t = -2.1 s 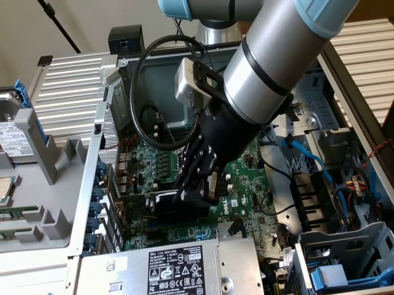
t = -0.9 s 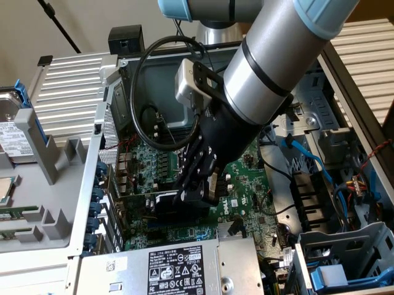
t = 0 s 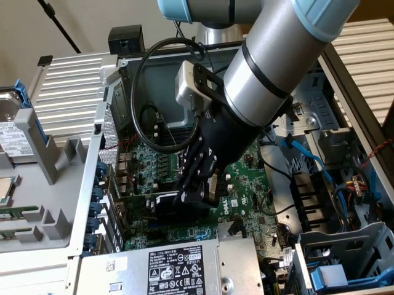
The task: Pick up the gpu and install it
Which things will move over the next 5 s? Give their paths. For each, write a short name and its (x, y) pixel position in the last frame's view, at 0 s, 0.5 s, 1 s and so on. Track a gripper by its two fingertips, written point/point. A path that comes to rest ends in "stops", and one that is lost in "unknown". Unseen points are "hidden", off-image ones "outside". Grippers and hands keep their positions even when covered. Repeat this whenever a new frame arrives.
black robot gripper: (174, 205)/(173, 197) (174, 206)/(173, 198) (174, 206)/(172, 198) (174, 206)/(172, 198) (174, 206)/(172, 198) (174, 206)/(172, 198) (174, 206)/(172, 198) (173, 207)/(172, 196) (173, 210)/(171, 193) (173, 210)/(171, 192) (173, 206)/(171, 189)

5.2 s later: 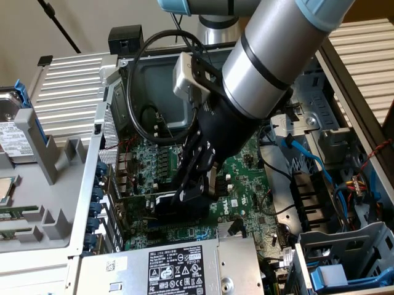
black robot gripper: (172, 205)/(171, 187) (173, 201)/(171, 183) (173, 197)/(172, 178) (173, 193)/(172, 174) (174, 191)/(173, 172) (175, 190)/(174, 171) (176, 189)/(175, 170) (177, 188)/(176, 169) (177, 188)/(176, 169) (176, 187)/(175, 168) (174, 186)/(174, 167)

